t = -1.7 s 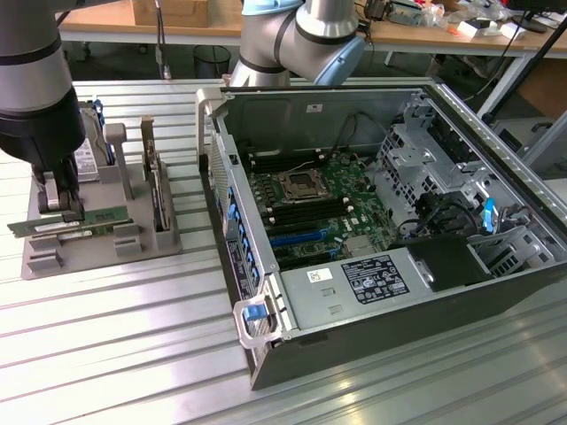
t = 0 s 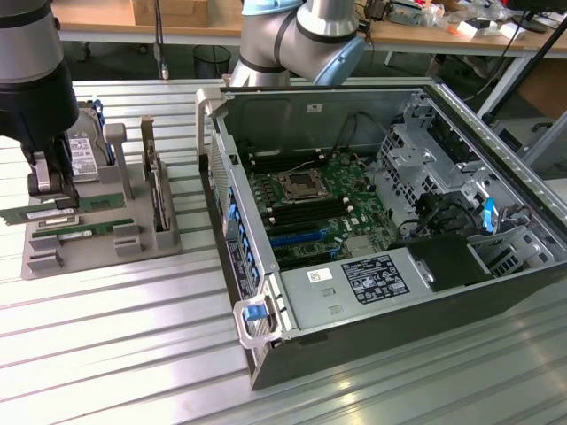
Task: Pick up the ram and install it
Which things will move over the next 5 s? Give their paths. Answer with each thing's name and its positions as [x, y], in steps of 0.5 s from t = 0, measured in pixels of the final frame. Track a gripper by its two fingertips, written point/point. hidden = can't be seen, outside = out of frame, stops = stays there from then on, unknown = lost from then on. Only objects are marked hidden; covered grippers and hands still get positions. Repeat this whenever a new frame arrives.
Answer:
green RAM stick: [61, 209] [60, 206] [58, 202] [56, 199] [54, 195] [52, 191] [50, 187] [47, 184] [45, 180] [43, 177] [41, 172]
gripper: [70, 202]/[70, 204] [69, 199]/[69, 201] [67, 195]/[67, 197] [66, 192]/[66, 193] [64, 188]/[64, 189] [62, 184]/[62, 185] [60, 179]/[60, 181] [59, 176]/[59, 177] [57, 172]/[57, 174] [55, 169]/[55, 170] [54, 165]/[54, 166]

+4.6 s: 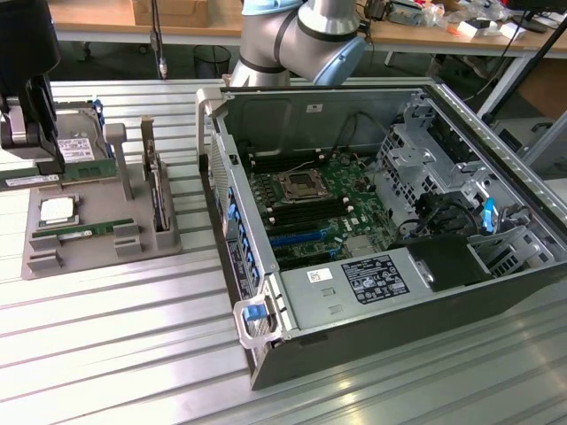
green RAM stick: [43, 176] [40, 172] [38, 167] [36, 162] [33, 158] [31, 153] [29, 149] [29, 146] [30, 144] [41, 143] [58, 142]
gripper: [55, 168]/[55, 170] [53, 164]/[53, 165] [51, 158]/[51, 160] [48, 153]/[48, 154] [46, 148]/[46, 150] [44, 143]/[44, 144] [42, 139]/[42, 140] [41, 136]/[41, 138] [42, 136]/[41, 137] [52, 135]/[52, 137] [68, 134]/[68, 136]

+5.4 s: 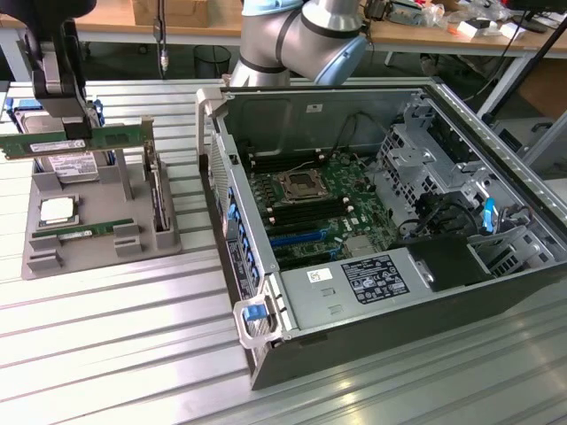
green RAM stick: [71, 142] [82, 141] [93, 140] [105, 139] [114, 139] [124, 138] [134, 138] [145, 137] [153, 137] [160, 136] [169, 136]
gripper: [81, 134]/[81, 135] [93, 133]/[93, 134] [103, 132]/[103, 134] [115, 132]/[116, 133] [123, 131]/[123, 132] [132, 131]/[132, 132] [143, 130]/[144, 131] [155, 129]/[155, 131] [164, 129]/[164, 130] [169, 128]/[169, 130] [179, 128]/[179, 129]

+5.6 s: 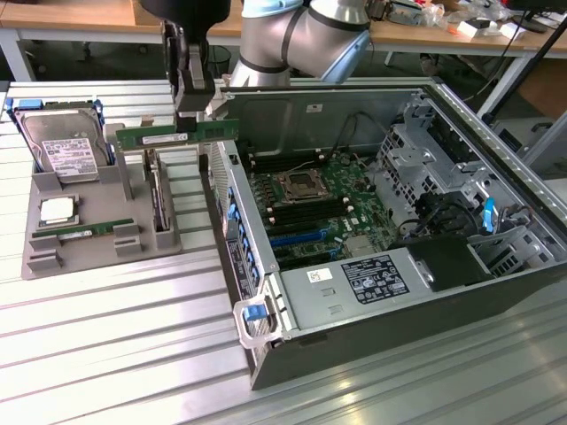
green RAM stick: [178, 135] [187, 135] [197, 134] [205, 133] [212, 133] [220, 132] [228, 132] [237, 132] [245, 131] [254, 130] [266, 129]
gripper: [187, 127]/[187, 128] [195, 127]/[195, 128] [205, 126]/[206, 127] [211, 126]/[212, 127] [222, 125]/[222, 126] [228, 125]/[229, 126] [236, 124]/[236, 126] [244, 124]/[245, 125] [250, 123]/[251, 125] [261, 123]/[261, 124] [271, 122]/[272, 123]

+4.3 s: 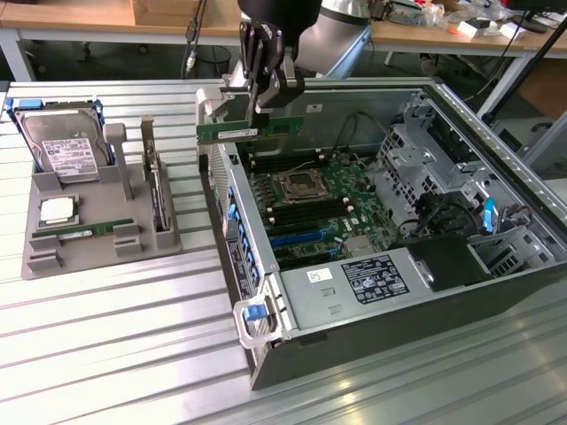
green RAM stick: [250, 130] [261, 130] [273, 129] [284, 129] [294, 128] [304, 128] [314, 127] [325, 127] [336, 126] [347, 126] [354, 126]
gripper: [256, 123]/[257, 124] [266, 123]/[267, 124] [277, 122]/[278, 123] [289, 121]/[290, 122] [301, 120]/[302, 121] [312, 120]/[313, 121] [323, 119]/[323, 120] [332, 119]/[332, 120] [343, 118]/[344, 119] [354, 117]/[355, 118] [364, 117]/[365, 118]

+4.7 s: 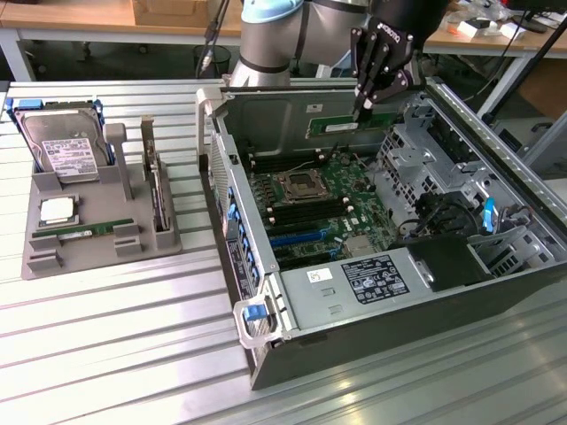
green RAM stick: [352, 126] [356, 125] [360, 125] [364, 125] [366, 126] [365, 127] [364, 129] stops
gripper: [358, 117]/[359, 118] [368, 116]/[369, 117] [373, 116]/[374, 117] [373, 116]/[374, 117] [372, 118]/[373, 119] [371, 120]/[372, 121] [371, 121]/[372, 122] stops

